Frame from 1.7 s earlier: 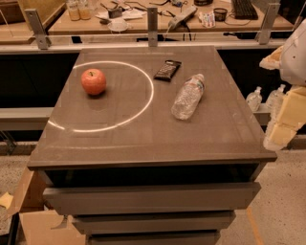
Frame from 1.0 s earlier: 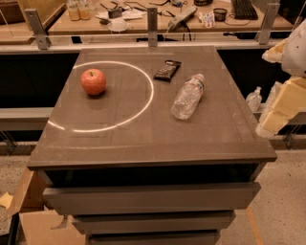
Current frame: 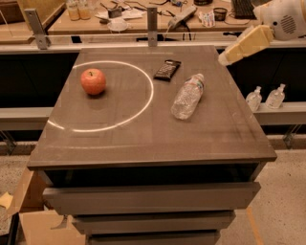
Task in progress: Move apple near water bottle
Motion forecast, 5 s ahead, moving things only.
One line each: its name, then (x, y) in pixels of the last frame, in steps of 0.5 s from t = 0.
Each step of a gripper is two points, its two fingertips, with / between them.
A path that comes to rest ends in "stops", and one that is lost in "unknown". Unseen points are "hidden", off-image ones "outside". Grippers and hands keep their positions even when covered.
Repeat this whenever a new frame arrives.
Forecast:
robot gripper with yellow fingers: (222, 61)/(227, 51) (199, 48)/(203, 39) (186, 42)/(190, 33) (171, 42)/(175, 33) (152, 49)/(157, 40) (139, 58)/(144, 48) (126, 68)/(131, 57) (112, 78)/(118, 65) (97, 86)/(104, 70) (92, 90)/(100, 72) (87, 93)/(95, 75)

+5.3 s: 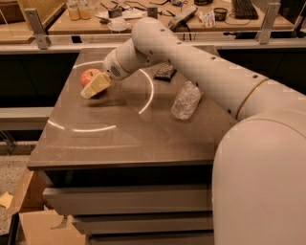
red apple: (93, 82) (98, 75) (111, 58) (127, 54) (138, 62) (148, 73) (154, 82) (157, 88) stops
robot gripper with yellow fingers: (84, 95)/(92, 77) (92, 87)/(97, 72) (106, 70)/(110, 56) (122, 67)/(126, 53) (134, 75)/(137, 60) (144, 86)/(146, 71) (151, 95)/(153, 79) (154, 100)/(155, 84) (155, 103)/(156, 87) (157, 103)/(157, 85) (159, 102)/(159, 82)

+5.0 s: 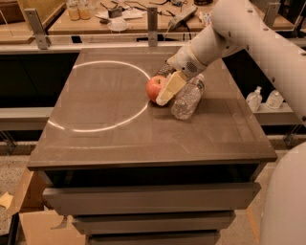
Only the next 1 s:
robot gripper with yellow fingers: (159, 102)/(159, 82) (165, 86)/(167, 72) (181, 63)/(182, 54)

